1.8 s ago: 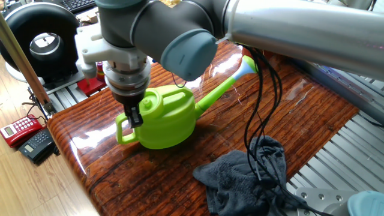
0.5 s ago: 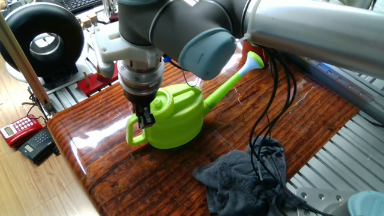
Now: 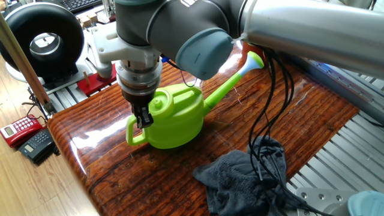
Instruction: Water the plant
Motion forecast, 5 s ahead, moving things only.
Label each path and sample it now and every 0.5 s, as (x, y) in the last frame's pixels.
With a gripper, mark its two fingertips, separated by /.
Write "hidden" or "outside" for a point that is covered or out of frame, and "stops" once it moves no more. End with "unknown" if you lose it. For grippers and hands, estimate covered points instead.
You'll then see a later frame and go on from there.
gripper: (142, 126)/(137, 111) (143, 125)/(139, 113) (141, 119)/(141, 119) (141, 121)/(141, 121) (143, 121)/(142, 121) (144, 119)/(144, 119) (146, 118)/(146, 117) (147, 116)/(147, 115) (150, 111)/(149, 111) (151, 110)/(151, 109) (152, 109)/(152, 108)

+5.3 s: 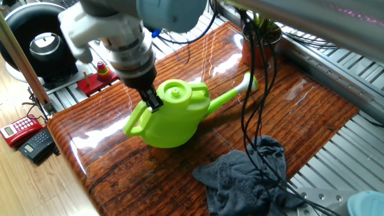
green watering can: (179, 112) (175, 115) (172, 117) (170, 119) (167, 122) (167, 123) (169, 122) (170, 120) stops
gripper: (153, 106)/(152, 106) (157, 100)/(156, 100) (149, 106)/(149, 106) (136, 115)/(136, 115) (125, 123)/(125, 123) (123, 127)/(123, 127) (123, 128)/(123, 125) (126, 127)/(125, 122) (128, 131)/(124, 118) (129, 132)/(125, 116) (133, 129)/(128, 111)

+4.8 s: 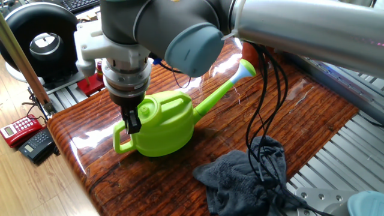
gripper: (131, 132)/(126, 114) (134, 127)/(129, 110) (136, 122)/(131, 104) (140, 114)/(135, 97) (149, 107)/(142, 90) (162, 101)/(151, 86) (168, 99)/(156, 85) (171, 101)/(160, 88) (171, 102)/(163, 92) (168, 101)/(165, 97) (166, 99)/(166, 99)

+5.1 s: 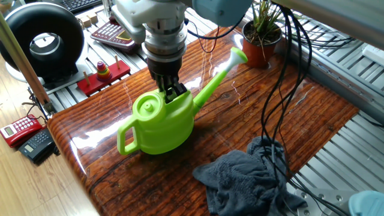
green watering can: (169, 115) (169, 113) (171, 111) (175, 107) (174, 105) (173, 103) (179, 101) (185, 99) (190, 96) (197, 91) (201, 88)
gripper: (167, 98)/(166, 98) (168, 95)/(168, 95) (170, 93)/(170, 93) (174, 88)/(174, 88) (173, 84)/(173, 84) (173, 82)/(173, 82) (176, 82)/(176, 81) (181, 81)/(181, 81) (189, 75)/(188, 75) (196, 69)/(196, 69) (200, 67)/(200, 67)

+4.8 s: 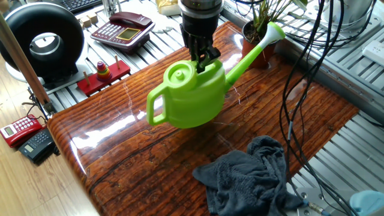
gripper: (198, 68)/(197, 68) (202, 66)/(201, 66) (198, 69)/(198, 69) (199, 69)/(198, 69) (203, 66)/(203, 66) (204, 66)/(203, 66) (209, 65)/(209, 65) (209, 67)/(209, 66) (212, 66)/(212, 66) stops

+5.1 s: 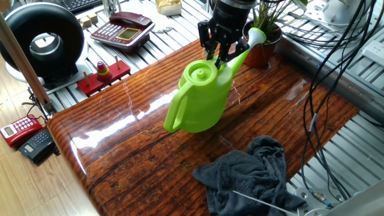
green watering can: (204, 91) (206, 89) (208, 87) (211, 85) (215, 84) (218, 82) (212, 84) (205, 87) (197, 88) stops
gripper: (212, 68)/(212, 68) (213, 68)/(212, 68) (213, 66)/(213, 66) (217, 63)/(216, 63) (224, 61)/(223, 61) (222, 61)/(222, 61) (218, 63)/(217, 63) (210, 66)/(209, 65) (204, 66)/(204, 66) (202, 66)/(202, 65) (205, 65)/(205, 65)

